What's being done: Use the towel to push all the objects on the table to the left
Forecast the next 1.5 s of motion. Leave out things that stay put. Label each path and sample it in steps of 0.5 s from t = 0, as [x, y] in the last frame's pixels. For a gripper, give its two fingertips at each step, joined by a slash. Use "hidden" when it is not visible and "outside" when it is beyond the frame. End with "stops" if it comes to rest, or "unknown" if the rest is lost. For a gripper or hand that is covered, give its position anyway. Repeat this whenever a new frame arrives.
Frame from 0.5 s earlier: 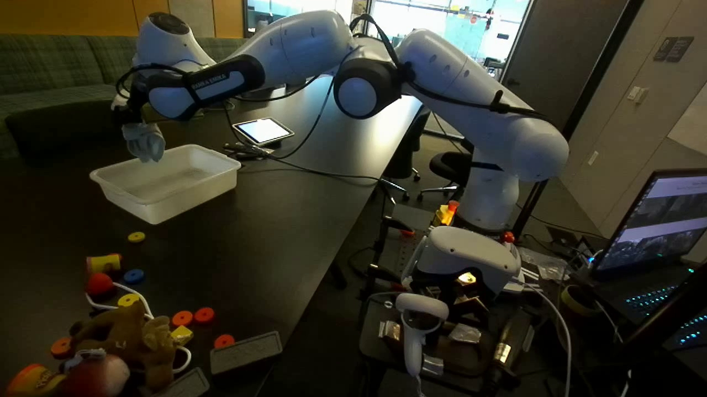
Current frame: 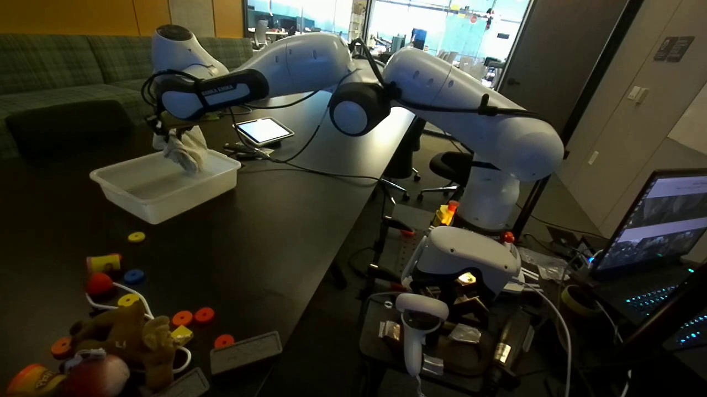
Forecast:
white towel: [186, 149] [186, 178] stops
gripper: [179, 137]/[167, 139] [182, 122]/[154, 125] [178, 110]/[142, 108] [189, 104]/[151, 96]

